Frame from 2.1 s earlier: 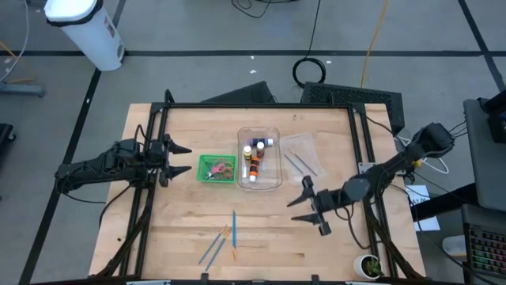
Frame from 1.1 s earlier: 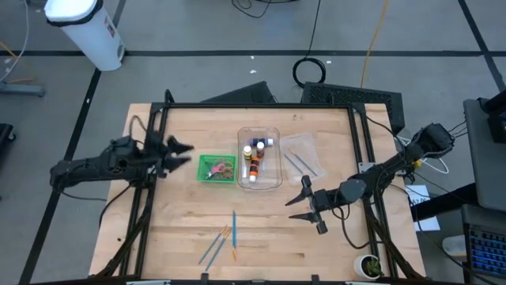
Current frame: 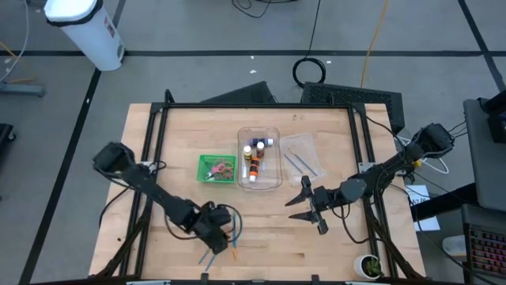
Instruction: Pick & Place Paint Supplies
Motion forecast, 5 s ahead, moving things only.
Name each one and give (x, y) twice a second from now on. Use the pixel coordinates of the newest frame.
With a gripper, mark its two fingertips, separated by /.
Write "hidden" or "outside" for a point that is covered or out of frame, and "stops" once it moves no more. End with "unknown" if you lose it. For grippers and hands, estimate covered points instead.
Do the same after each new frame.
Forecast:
thin blue paintbrush: (213, 245) (213, 245) (213, 245) (212, 245) (212, 245) (212, 245) (258, 197) (291, 164) (265, 191) (256, 204) (257, 206)
robot's left gripper: (225, 222)/(230, 237) (220, 218)/(227, 231) (222, 219)/(227, 228) (222, 220)/(226, 228) (221, 221)/(226, 229) (222, 226)/(222, 226) (225, 224)/(225, 224) (243, 206)/(243, 206) (255, 189)/(255, 189) (268, 194)/(268, 194) (267, 197)/(267, 197)
robot's right gripper: (289, 216)/(285, 206) (289, 216)/(285, 206) (289, 216)/(285, 206) (289, 216)/(285, 206) (289, 216)/(285, 206) (289, 216)/(285, 206) (289, 216)/(285, 206) (287, 213)/(285, 202) (280, 208)/(279, 197) (257, 214)/(255, 198) (254, 206)/(254, 205)

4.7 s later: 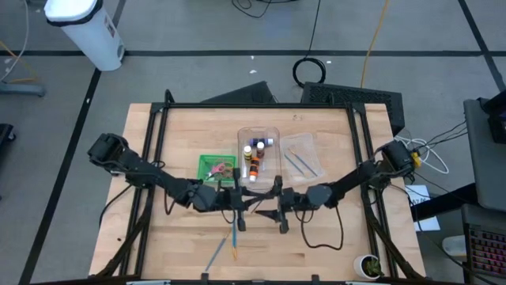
thin blue paintbrush: (257, 205) (257, 207) (284, 172) (297, 160) (298, 164) stops
thin blue paintbrush: (218, 250) (218, 250) (218, 250) (218, 250) (218, 250) (218, 250) (218, 250) (223, 243) (229, 237) hidden (253, 204)
blue paintbrush with orange tip: (234, 235) (234, 235) (234, 235) (234, 235) (234, 235) (234, 235) (234, 235) (237, 236) (247, 242) (259, 251) (260, 253)
blue paintbrush with orange tip: (235, 236) (235, 236) (235, 236) (235, 236) (235, 236) (235, 236) (235, 236) (238, 237) (248, 243) (259, 251) (260, 253)
robot's left gripper: (267, 196)/(267, 196) (266, 195)/(266, 196) (241, 191)/(244, 206) (238, 195)/(242, 209) (239, 195)/(243, 209) (229, 225)/(231, 238) (223, 226)/(227, 238) (224, 228)/(225, 231) (226, 229)/(226, 230) (236, 212)/(236, 213) (259, 196)/(259, 196)
robot's right gripper: (254, 211)/(254, 199) (254, 205)/(254, 205) (274, 176)/(274, 176) (299, 157)/(300, 157) (295, 160)/(300, 153) (288, 182)/(287, 168) (293, 191)/(292, 176) (293, 191)/(292, 176) (291, 190)/(291, 175) (291, 190)/(291, 175) (285, 204)/(282, 190)

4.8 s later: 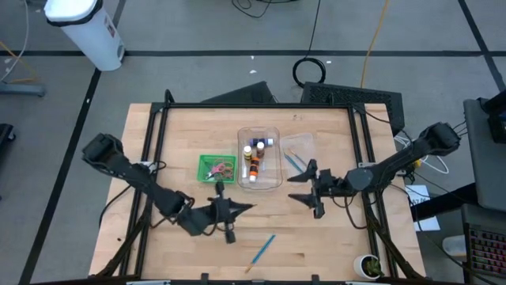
thin blue paintbrush: (251, 206) (256, 202) (260, 198) (264, 195) (267, 189) (291, 163) (307, 162) (305, 164) (303, 162) stops
robot's left gripper: (252, 205)/(252, 206) (263, 194)/(263, 194) (263, 194)/(263, 194) (263, 194)/(263, 194) (257, 190)/(259, 202) (250, 194)/(253, 211) (249, 192)/(253, 209) (249, 192)/(253, 209) (249, 192)/(253, 209) (248, 192)/(252, 209) (255, 233)/(250, 250)
robot's right gripper: (289, 193)/(288, 179) (273, 201)/(271, 186) (264, 198)/(263, 189) (264, 194)/(264, 193) (266, 191)/(266, 191) (294, 156)/(294, 156) (309, 152)/(309, 152) (306, 158)/(306, 158) (302, 159)/(307, 153) (287, 184)/(287, 175) (285, 212)/(282, 202)

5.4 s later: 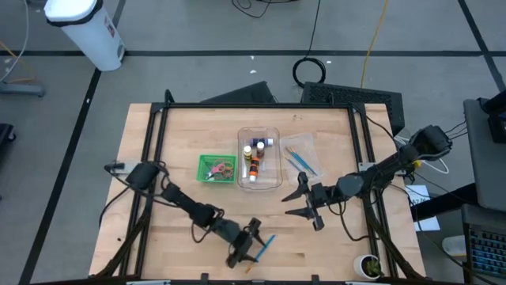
blue paintbrush with orange tip: (260, 253) (261, 252) (253, 240) (241, 221) (236, 213) (230, 206) (230, 206) (230, 206) (230, 206) (230, 206) (229, 213)
blue paintbrush with orange tip: (260, 253) (262, 253) (263, 253) (263, 253) (259, 245) (255, 237) (253, 233) stops
robot's left gripper: (266, 249)/(258, 263) (263, 245)/(259, 251) (257, 239)/(256, 240) (263, 260)/(263, 260) (263, 255)/(263, 255) (259, 243)/(259, 244) (233, 219)/(233, 220) (214, 207)/(217, 213) (213, 210)/(216, 216) (213, 214)/(213, 215) (209, 220)/(209, 220)

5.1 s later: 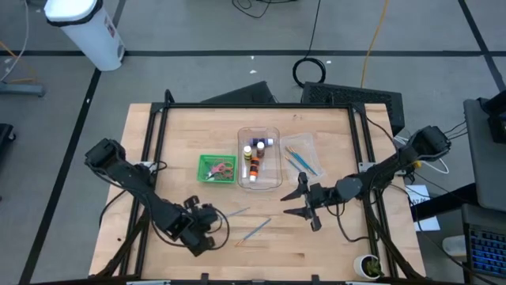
blue paintbrush with orange tip: (229, 215) (240, 215) (243, 217) (246, 219) (246, 219) (246, 219) (251, 215) (286, 187) (300, 171) (305, 162) (298, 165)
robot's left gripper: (212, 222)/(212, 222) (225, 221)/(225, 221) (227, 224)/(227, 224) (227, 224)/(227, 224) (227, 224)/(227, 224) (227, 224)/(227, 224) (231, 224)/(231, 230) (230, 221)/(231, 229) (234, 221)/(235, 229) stops
robot's right gripper: (283, 211)/(281, 201) (264, 227)/(261, 212) (259, 222)/(257, 207) (259, 221)/(257, 210) (258, 218)/(257, 213) (258, 217)/(258, 217) (261, 214)/(261, 214) (293, 190)/(293, 190) (315, 171)/(315, 171) (312, 160)/(314, 158) (291, 168)/(297, 158)

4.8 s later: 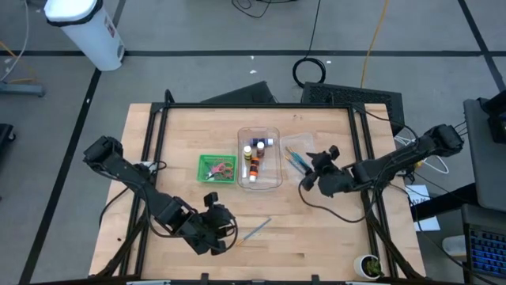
blue paintbrush with orange tip: (253, 232) (253, 232) (253, 232) (253, 233) (255, 235) (252, 227) (256, 215) stops
robot's left gripper: (236, 218)/(237, 226) (236, 233)/(237, 241) (236, 238)/(237, 251) (239, 235)/(240, 243) (236, 238)/(236, 239) (238, 230)/(238, 230) (240, 218)/(240, 218) stops
robot's right gripper: (300, 160)/(306, 153) (286, 184)/(289, 171) (286, 184)/(289, 172) (286, 184)/(289, 172) (286, 184)/(289, 172) (286, 192)/(287, 180) (282, 214)/(279, 199) (273, 217)/(270, 203) (270, 216)/(268, 206) (270, 213)/(269, 210) (269, 209)/(269, 209)

